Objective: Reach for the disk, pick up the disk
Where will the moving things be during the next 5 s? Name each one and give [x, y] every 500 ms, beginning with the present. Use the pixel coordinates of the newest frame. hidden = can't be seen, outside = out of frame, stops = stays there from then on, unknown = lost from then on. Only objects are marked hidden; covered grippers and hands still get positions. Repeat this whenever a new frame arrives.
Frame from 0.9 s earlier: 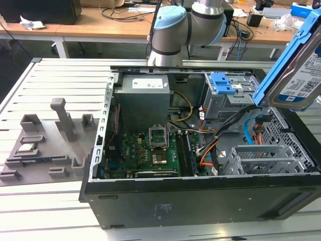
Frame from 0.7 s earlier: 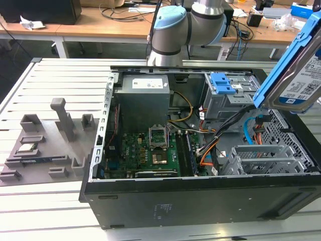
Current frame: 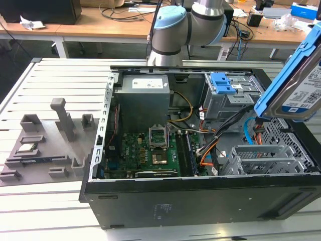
hard disk in blue caddy: [306, 79] [308, 85] [310, 91] [313, 97] [315, 104] [317, 111] [318, 117] [319, 122] [315, 120] [311, 119] [307, 117]

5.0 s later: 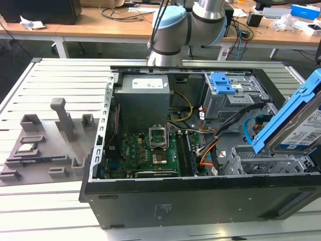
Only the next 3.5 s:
hard disk in blue caddy: [307, 117] [306, 117] [305, 117] [304, 117] [303, 117] [302, 115] stops

